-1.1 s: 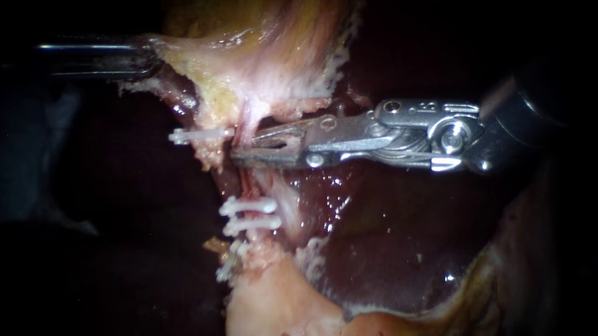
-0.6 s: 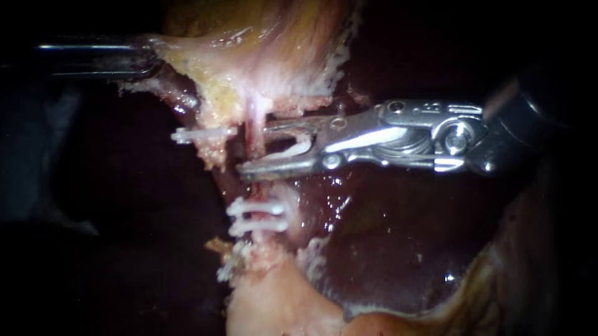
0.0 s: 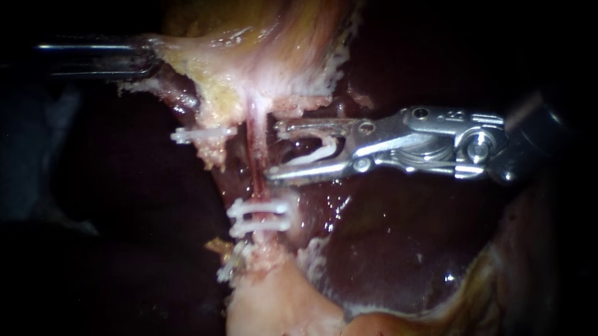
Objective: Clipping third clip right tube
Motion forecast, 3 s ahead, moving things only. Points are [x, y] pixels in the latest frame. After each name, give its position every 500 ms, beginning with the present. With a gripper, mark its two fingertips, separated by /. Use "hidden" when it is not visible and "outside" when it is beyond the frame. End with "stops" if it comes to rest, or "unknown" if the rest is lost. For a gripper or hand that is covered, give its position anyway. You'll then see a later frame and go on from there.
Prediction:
white surgical clip: [307, 147] [278, 149] [256, 160] [253, 160] [253, 156] [249, 153] [249, 148]
right gripper: [277, 126]/[267, 175] [248, 130]/[236, 175] [229, 143]/[215, 189] [219, 141]/[213, 189] [212, 140]/[211, 183] [205, 143]/[204, 174] [204, 144]/[205, 158]

